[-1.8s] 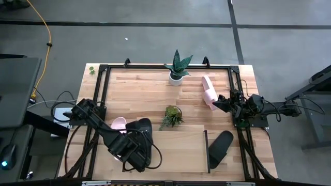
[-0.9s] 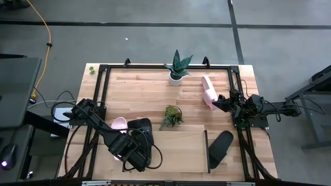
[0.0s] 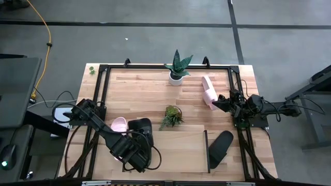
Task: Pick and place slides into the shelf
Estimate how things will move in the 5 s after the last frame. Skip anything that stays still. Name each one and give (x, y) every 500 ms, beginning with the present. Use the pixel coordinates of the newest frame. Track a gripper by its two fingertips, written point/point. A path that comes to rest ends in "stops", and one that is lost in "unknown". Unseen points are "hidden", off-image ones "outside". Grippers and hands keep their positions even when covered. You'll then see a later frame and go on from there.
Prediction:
black slide sandal: (144, 143) (144, 143) (143, 143) (143, 145) (142, 150) (140, 152) (139, 153) (137, 156) stops
robot's left gripper: (146, 133)/(146, 138) (145, 134)/(146, 138) (145, 137)/(145, 138) (144, 141)/(144, 141) (142, 144)/(142, 144) (141, 146)/(141, 146) (140, 148)/(140, 148) (139, 148)/(139, 148) (138, 149)/(138, 150) (137, 147)/(138, 152) (137, 145)/(137, 153)

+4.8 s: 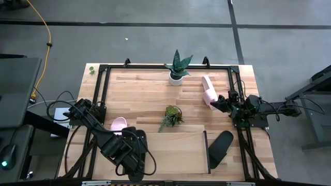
robot's left gripper: (137, 146)/(138, 153) (134, 143)/(136, 150) (135, 131)/(137, 137) (138, 120)/(141, 127) (131, 118)/(133, 125) (128, 118)/(130, 126) stops
robot's right gripper: (210, 103)/(210, 103) (210, 104)/(210, 104) (212, 105)/(212, 105) (220, 104)/(220, 104) (226, 117)/(226, 117) (225, 131)/(226, 131) (223, 142)/(224, 140) (223, 147)/(225, 146) (223, 148)/(224, 147) (220, 149)/(222, 147) (218, 149)/(220, 147)

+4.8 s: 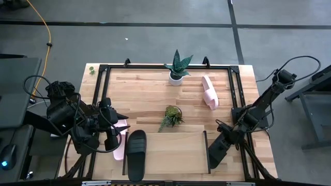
black slide sandal: (219, 149) (219, 149) (219, 149) (219, 149) (219, 149) (221, 150) (225, 151) (227, 149) (228, 145) (227, 129) (212, 118)
robot's left gripper: (129, 118)/(130, 126) (129, 118)/(130, 126) (128, 118)/(130, 126) (128, 118)/(130, 126) (128, 118)/(130, 126) (128, 118)/(130, 126) (128, 118)/(130, 126) (128, 118)/(130, 126) (129, 117)/(131, 124) (129, 114)/(132, 121) (131, 109)/(134, 116)
robot's right gripper: (219, 150)/(221, 148) (218, 148)/(220, 146) (218, 149)/(220, 147) (217, 151)/(219, 149) (218, 151)/(218, 151) (219, 152)/(219, 152) (225, 153)/(225, 153) (227, 149)/(227, 149) (230, 144)/(230, 144) (229, 122)/(229, 122) (212, 116)/(212, 116)

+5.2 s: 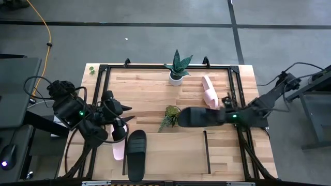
black slide sandal: (202, 117) (178, 120) (175, 131) (172, 142) (172, 145) stops
robot's left gripper: (132, 109)/(135, 116) (132, 109)/(134, 116) (132, 109)/(134, 117) (132, 109)/(134, 117) (132, 110)/(134, 117) (133, 110)/(134, 117) (133, 110)/(134, 117) (133, 110)/(134, 117) (132, 111)/(133, 119) (143, 126)/(143, 133) (156, 125)/(158, 130)
robot's right gripper: (201, 115)/(201, 115) (177, 117)/(177, 117) (170, 132)/(170, 132) (168, 137)/(168, 137) (168, 142)/(168, 142) (166, 143)/(169, 144) (169, 146)/(172, 148) (169, 146)/(173, 147) (174, 146)/(178, 146) (187, 118)/(190, 115) (204, 110)/(206, 105)

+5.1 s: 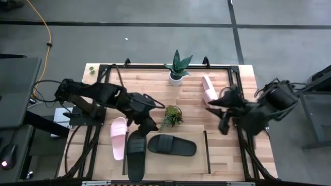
black slide sandal: (172, 145) (172, 145) (172, 145) (172, 145) (172, 146) (174, 147) (175, 147) (175, 147) (171, 147) (161, 146) (157, 143)
robot's left gripper: (156, 126)/(158, 130) (160, 129)/(163, 132) (158, 135)/(162, 137) (158, 139)/(163, 140) (159, 140)/(163, 141) (162, 142)/(166, 143) (166, 143)/(170, 144) (167, 144)/(168, 145) (165, 146)/(165, 146) (155, 141)/(155, 141) (150, 139)/(150, 139)
robot's right gripper: (207, 108)/(209, 104) (220, 106)/(221, 102) (216, 111)/(218, 107) (216, 109)/(217, 105) (216, 109)/(217, 105) (216, 109)/(217, 104) (216, 109)/(217, 104) (216, 109)/(217, 104) (216, 109)/(217, 104) (216, 108)/(217, 104) (216, 104)/(218, 100)

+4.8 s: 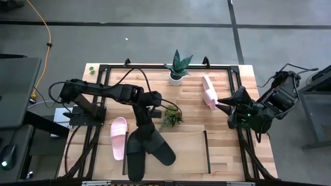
black slide sandal: (156, 145) (158, 139) (161, 132) (163, 137) (164, 142) (164, 148) (164, 149) (159, 146) (157, 146) (158, 142) (158, 142)
robot's left gripper: (149, 141)/(149, 141) (152, 133)/(152, 133) (154, 123)/(154, 123) (160, 121)/(160, 121) (156, 129)/(156, 129) (158, 136)/(158, 136) (158, 136)/(158, 136) (154, 136)/(154, 136) (151, 137)/(151, 137) (155, 133)/(154, 135) (150, 131)/(149, 135)
robot's right gripper: (216, 105)/(217, 101) (216, 103)/(218, 100) (216, 102)/(218, 99) (217, 101)/(219, 97) stops

